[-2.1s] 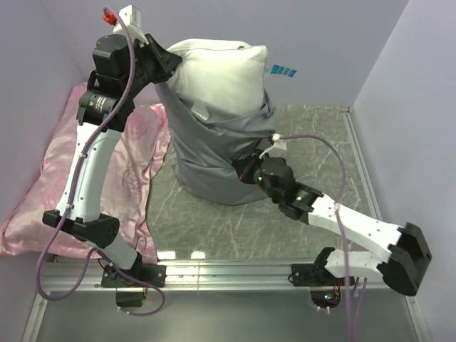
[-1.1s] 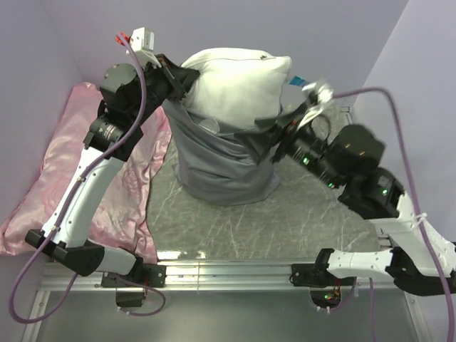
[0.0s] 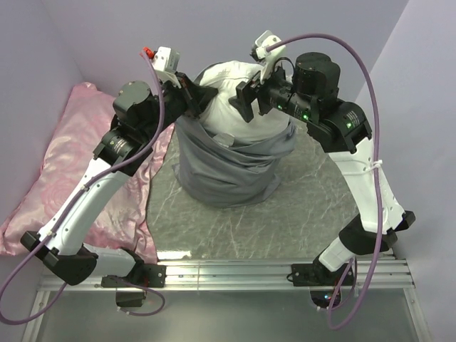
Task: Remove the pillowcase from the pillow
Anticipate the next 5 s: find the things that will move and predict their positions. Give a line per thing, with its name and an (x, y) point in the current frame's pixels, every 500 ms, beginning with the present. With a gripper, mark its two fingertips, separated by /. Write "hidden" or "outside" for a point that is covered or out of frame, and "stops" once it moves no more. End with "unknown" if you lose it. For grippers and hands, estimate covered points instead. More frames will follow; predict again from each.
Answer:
white pillow: (235, 130) (233, 133) (233, 133) (234, 132) (237, 131) (243, 125) (252, 115) (260, 107) (262, 105) (266, 101) (269, 96)
grey pillowcase: (230, 165) (229, 167) (226, 165) (226, 161) (230, 163) (232, 166) (239, 162) (247, 153) (248, 152) (239, 151) (224, 148)
robot's left gripper: (217, 90)/(218, 91) (211, 92)/(224, 97) (177, 87)/(196, 93) (166, 103)/(183, 101) (175, 108)/(175, 108) (178, 129)/(178, 129) (180, 134)/(193, 129) (184, 157)/(200, 153) (219, 163)/(226, 161) (206, 152)/(206, 152) (184, 135)/(184, 135)
robot's right gripper: (228, 102)/(248, 82) (239, 103)/(239, 103) (245, 102)/(245, 102) (253, 102)/(253, 102) (259, 99)/(260, 99) (281, 93)/(281, 93) (294, 83)/(294, 83) (301, 70)/(302, 70) (302, 69)/(302, 70) (318, 58)/(318, 59) (322, 62)/(322, 62)

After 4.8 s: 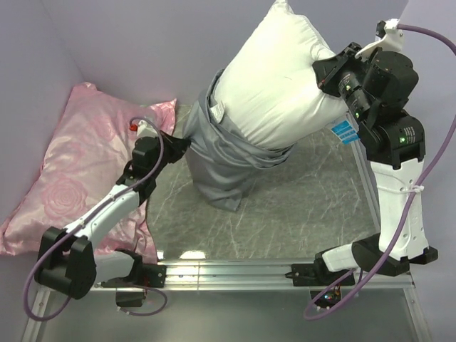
white pillow: (268, 98) (278, 98) (294, 105) (294, 105) (293, 103) (291, 89) (282, 77) (258, 121) (244, 165) (244, 165) (246, 160)
grey pillowcase: (227, 152) (234, 151) (259, 164) (259, 164) (253, 157) (217, 117) (193, 88) (176, 122) (180, 158) (181, 144) (182, 135)
robot's left gripper: (187, 141)/(187, 141) (182, 137)/(189, 133) (201, 183)/(216, 179) (239, 197)/(254, 197) (235, 184)/(235, 184) (180, 142)/(180, 142) (132, 104)/(132, 104) (131, 109)/(131, 109) (148, 122)/(148, 122) (153, 106)/(153, 106) (153, 104)/(153, 104)
robot's right gripper: (320, 62)/(320, 62) (323, 70)/(324, 70) (343, 66)/(343, 66) (340, 67)/(341, 67) (342, 66)/(343, 66) (360, 63)/(360, 64) (370, 61)/(370, 61) (326, 121)/(326, 122) (299, 138)/(316, 144) (226, 162)/(244, 149) (223, 184)/(239, 169)

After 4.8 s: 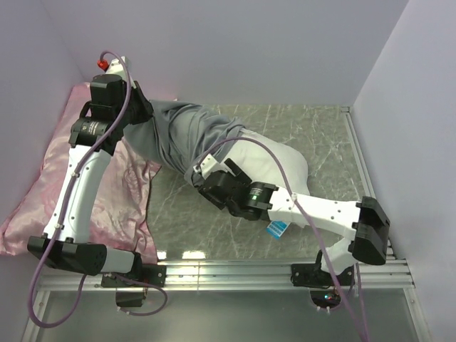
white pillow: (246, 165) (246, 150) (274, 143) (286, 145) (292, 141) (296, 137) (307, 135) (327, 144) (292, 155) (259, 167) (255, 166)
grey pillowcase: (181, 139) (183, 128) (213, 136) (217, 137) (213, 132) (204, 125) (166, 121) (138, 138) (173, 162) (182, 171) (183, 172)
robot's left gripper: (154, 107)/(154, 107) (146, 94)/(146, 94) (135, 102)/(135, 102) (144, 116)/(144, 116) (122, 114)/(122, 114) (104, 107)/(104, 107) (65, 86)/(65, 86) (108, 67)/(108, 67) (189, 148)/(189, 148) (192, 174)/(200, 171) (179, 167)/(197, 161)
robot's right gripper: (220, 191)/(236, 174) (246, 160)/(246, 160) (294, 122)/(294, 122) (303, 129)/(303, 129) (316, 124)/(316, 124) (323, 123)/(323, 123) (350, 126)/(350, 126) (346, 128)/(346, 128) (300, 132)/(300, 132) (237, 154)/(237, 154) (230, 154)/(238, 155)

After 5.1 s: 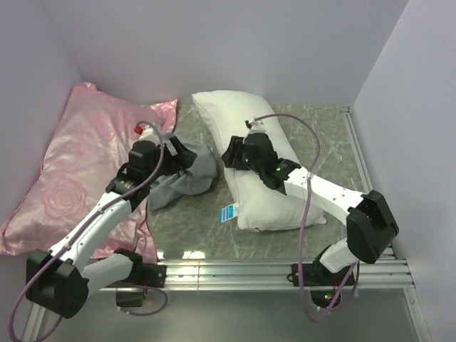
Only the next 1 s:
white pillow: (256, 165) (244, 170) (244, 170)
robot's left gripper: (177, 161)/(196, 155) (171, 155)/(191, 150) (165, 153)/(186, 149)
robot's right gripper: (223, 157)/(235, 157) (224, 153)/(241, 151) (245, 163)/(264, 160)

